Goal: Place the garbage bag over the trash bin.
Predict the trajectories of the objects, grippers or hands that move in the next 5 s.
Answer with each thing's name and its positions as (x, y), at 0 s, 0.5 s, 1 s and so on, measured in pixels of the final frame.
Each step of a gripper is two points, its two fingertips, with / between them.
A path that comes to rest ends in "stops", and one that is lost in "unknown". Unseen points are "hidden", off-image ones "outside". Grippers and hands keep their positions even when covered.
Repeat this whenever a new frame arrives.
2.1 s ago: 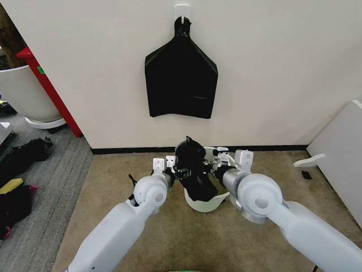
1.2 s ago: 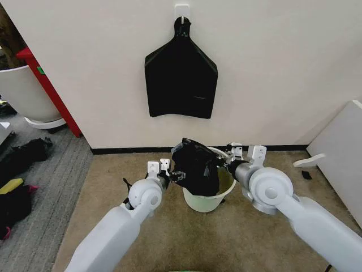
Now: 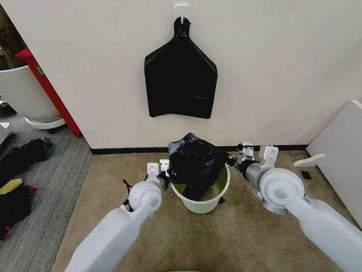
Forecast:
black garbage bag: (197, 164) (197, 160) (203, 150) (206, 148) (205, 151) (204, 150) (204, 150) (203, 148) (201, 146) (199, 143) (202, 144)
pale green trash bin: (200, 182) (199, 179) (200, 165) (198, 159) (197, 155) (197, 154) (197, 154) (196, 153) (193, 150) (189, 147) (193, 148)
robot's left gripper: (173, 170)/(174, 170) (172, 164)/(173, 164) (173, 150)/(174, 150) (170, 146)/(171, 146) (169, 144)/(170, 144) (169, 142)/(170, 142) (171, 142)/(172, 142) (168, 143)/(169, 143) (164, 138)/(165, 138) (163, 135)/(164, 134) (160, 136)/(161, 136)
robot's right gripper: (226, 154)/(226, 154) (229, 159)/(229, 159) (241, 154)/(241, 154) (249, 154)/(249, 154) (244, 157)/(244, 157) (239, 158)/(239, 158) (234, 160)/(233, 160) (241, 156)/(234, 153) (252, 157)/(234, 151) (256, 159)/(235, 153) (264, 149)/(244, 142)

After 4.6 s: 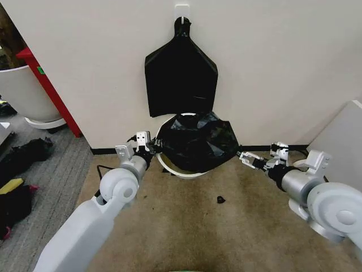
black garbage bag: (199, 142) (203, 145) (208, 147) (211, 149) (209, 148) (208, 149) (206, 150) (207, 151) stops
pale green trash bin: (188, 147) (194, 148) (199, 149) (202, 150) (200, 150) (200, 151) (200, 151) (200, 152) (200, 155) (202, 164) (204, 169)
robot's left gripper: (162, 135)/(163, 135) (160, 136)/(161, 135) (167, 136)/(168, 136) (177, 134)/(178, 134) (174, 133)/(175, 134) (173, 134)/(174, 134) (173, 135)/(174, 135) (174, 136)/(175, 136) (174, 137)/(175, 137) (177, 142)/(178, 143) (179, 144)/(180, 144)
robot's right gripper: (256, 158)/(236, 152) (262, 142)/(242, 138) (246, 116)/(228, 136) (248, 120)/(234, 144) (247, 115)/(236, 134) (227, 116)/(219, 138) (214, 119)/(211, 141) (215, 128)/(214, 136) (212, 126)/(212, 126) (215, 116)/(215, 116) (209, 116)/(209, 116)

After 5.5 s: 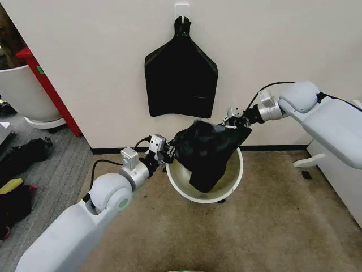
black garbage bag: (208, 151) (208, 148) (209, 146) (206, 144) (204, 143) (203, 143) (202, 144) (201, 146) (187, 148) (189, 149) (189, 146)
pale green trash bin: (205, 167) (206, 165) (204, 163) (201, 160) (200, 158) (199, 156) (200, 156) (201, 155) (196, 147) (199, 142) (199, 140)
robot's left gripper: (180, 139)/(181, 139) (180, 137)/(181, 138) (178, 138)/(179, 139) (176, 136)/(177, 136) (175, 133)/(176, 133) (176, 131)/(177, 131) (176, 132)/(177, 133) (176, 135)/(177, 135) (169, 132)/(170, 132) (169, 129)/(170, 129) (171, 128)/(172, 128)
robot's right gripper: (212, 131)/(212, 131) (218, 125)/(218, 129) (236, 101)/(231, 114) (241, 82)/(222, 89) (221, 115)/(201, 120) (212, 128)/(196, 132) (210, 132)/(205, 133) (208, 155)/(208, 155) (190, 181)/(190, 181) (194, 194)/(194, 194) (208, 187)/(208, 187)

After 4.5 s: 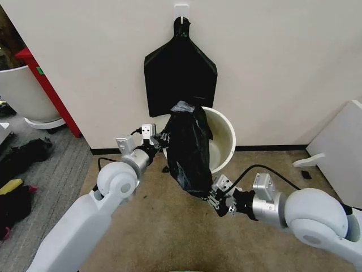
black garbage bag: (189, 149) (189, 146) (190, 143) (188, 139) (191, 142) (196, 147) (198, 149) (199, 148) (201, 147) (206, 146) (210, 146)
pale green trash bin: (199, 142) (199, 140) (199, 138) (191, 138) (193, 140) (198, 144) (201, 145) (202, 144) (201, 144) (201, 146) (204, 147)
robot's left gripper: (169, 129)/(170, 129) (171, 128)/(172, 128) (169, 129)/(170, 128) (161, 127)/(162, 127) (163, 130)/(164, 130) (170, 129)/(171, 129) (173, 129)/(174, 129) (173, 129)/(174, 129) (172, 129)/(173, 129) (170, 128)/(171, 128) (175, 128)/(176, 128)
robot's right gripper: (194, 194)/(194, 194) (208, 187)/(208, 187) (211, 177)/(205, 185) (228, 161)/(210, 176) (229, 127)/(206, 140) (226, 130)/(205, 133) (223, 133)/(206, 134) (219, 133)/(213, 133) (224, 127)/(224, 127) (239, 122)/(239, 122) (245, 127)/(245, 127)

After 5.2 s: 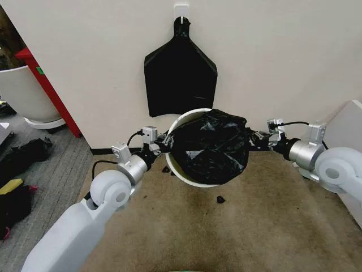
black garbage bag: (210, 146) (209, 143) (205, 144) (202, 144) (207, 146) (209, 146) (209, 145) (208, 144) (207, 143) (205, 142) (205, 139)
pale green trash bin: (205, 148) (204, 146) (199, 147) (196, 148) (201, 148) (203, 148) (204, 146) (204, 144) (205, 140) (204, 135) (203, 134)
robot's left gripper: (176, 128)/(177, 128) (174, 127)/(175, 127) (168, 133)/(169, 133) (167, 133)/(168, 133) (173, 132)/(174, 132) (176, 131)/(177, 131) (176, 132)/(177, 132) (176, 129)/(177, 129) (176, 125)/(177, 125) (173, 123)/(174, 122) (171, 124)/(172, 124)
robot's right gripper: (242, 130)/(242, 130) (246, 128)/(242, 129) (254, 119)/(240, 124) (229, 128)/(210, 139) (226, 149)/(208, 162) (221, 153)/(209, 162) (210, 159)/(208, 160) (194, 168)/(194, 168) (186, 190)/(186, 190) (196, 188)/(196, 188) (204, 181)/(202, 184)

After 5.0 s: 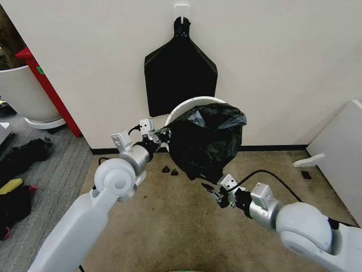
black garbage bag: (205, 139) (199, 137) (199, 135) (191, 137) (191, 143) (194, 146) (197, 147) (201, 149) (202, 151) (205, 153) (208, 154)
pale green trash bin: (203, 134) (197, 135) (196, 133) (189, 133) (189, 137) (192, 140) (195, 141) (199, 142) (201, 144) (204, 147) (208, 153)
robot's left gripper: (171, 124)/(172, 124) (167, 125)/(168, 125) (166, 123)/(167, 123) (161, 122)/(162, 122) (162, 125)/(163, 125) (165, 129)/(166, 128) (166, 129)/(167, 129) (169, 127)/(170, 127) (173, 127)/(174, 127) (174, 129)/(175, 129) (180, 133)/(181, 133)
robot's right gripper: (204, 181)/(202, 184) (207, 172)/(192, 187) (207, 170)/(187, 182) (205, 172)/(185, 185) (235, 130)/(211, 135) (242, 122)/(218, 127) (244, 116)/(221, 131) (241, 116)/(220, 137) (237, 121)/(226, 133) (232, 126)/(231, 126) (242, 117)/(242, 117)

